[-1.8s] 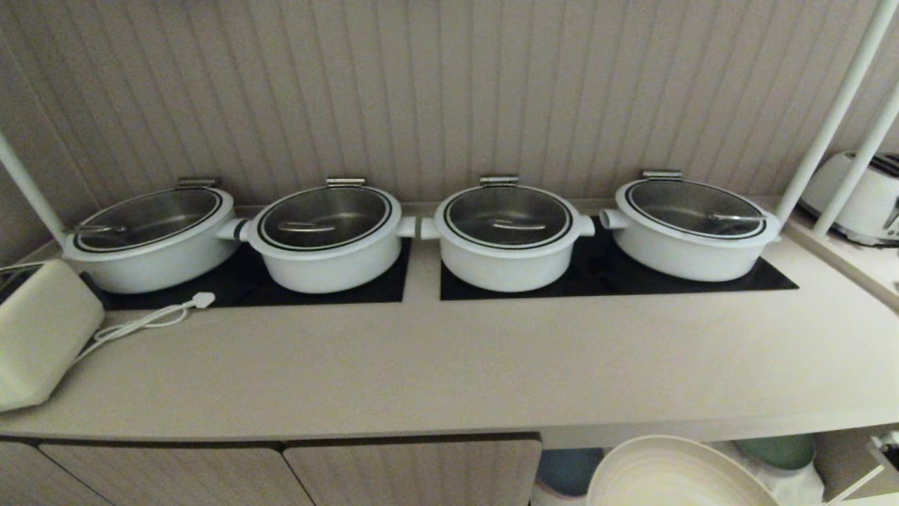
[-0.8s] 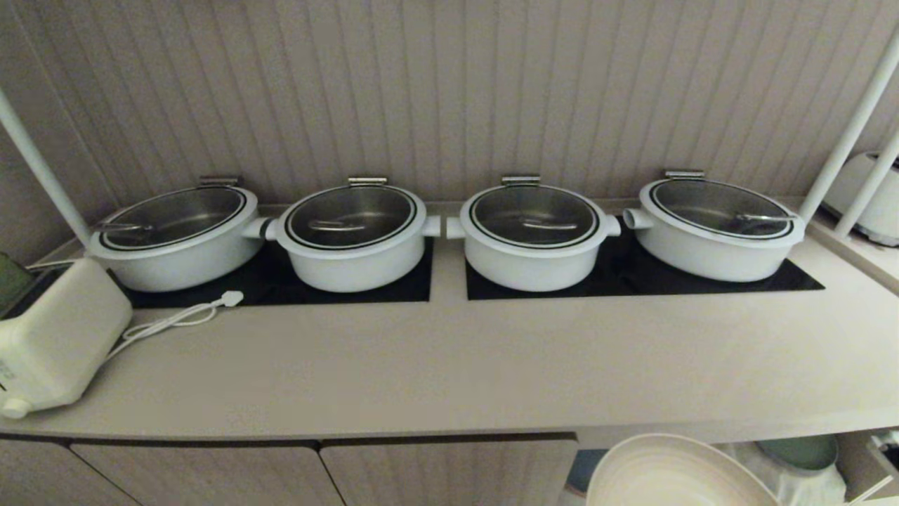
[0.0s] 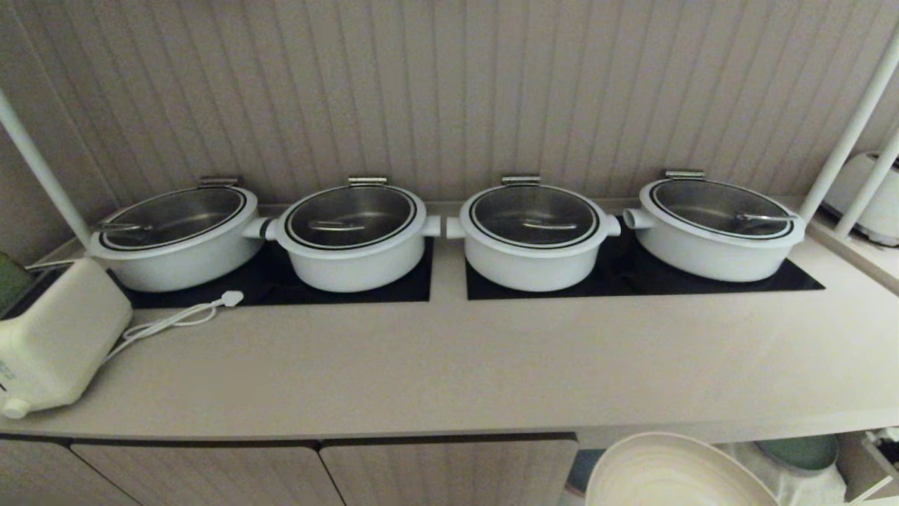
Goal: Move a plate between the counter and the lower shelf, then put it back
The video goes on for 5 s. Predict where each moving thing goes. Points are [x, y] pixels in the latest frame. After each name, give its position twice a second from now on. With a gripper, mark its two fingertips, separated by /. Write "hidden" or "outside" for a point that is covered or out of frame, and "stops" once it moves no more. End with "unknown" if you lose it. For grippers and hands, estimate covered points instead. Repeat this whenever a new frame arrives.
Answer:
beige plate: [690, 505] [683, 470] [649, 413] [613, 353] [594, 335] [587, 329] stops
robot's right gripper: outside [761, 480]/[765, 480] [721, 395]/[724, 396] [664, 344]/[667, 345] [639, 328]/[641, 329] [633, 335]/[636, 336] [632, 334]/[636, 336] [617, 328]/[646, 339] [620, 318]/[661, 334] [642, 326]/[683, 338] [697, 360]/[699, 360]

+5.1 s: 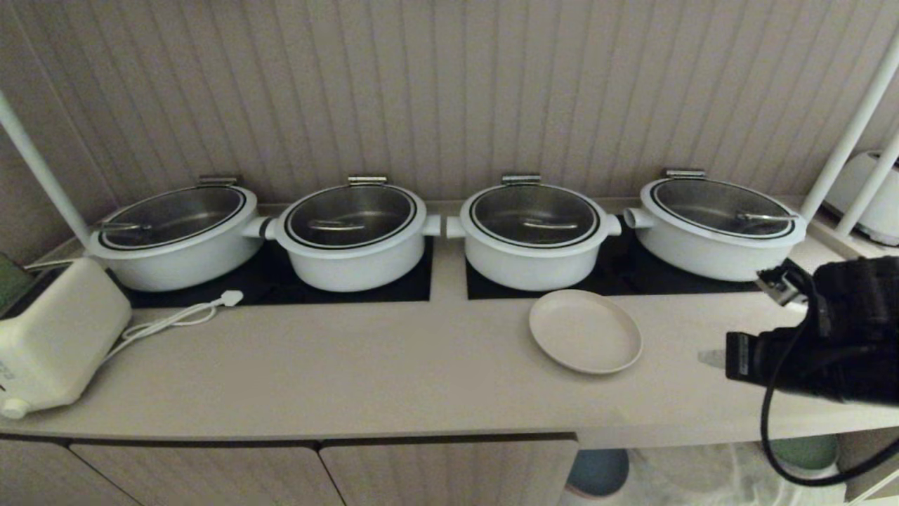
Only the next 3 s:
robot's right gripper: [702, 361]/[704, 362] [744, 380]/[746, 380] [791, 441]/[794, 440] [841, 461]/[844, 461] outside outside outside

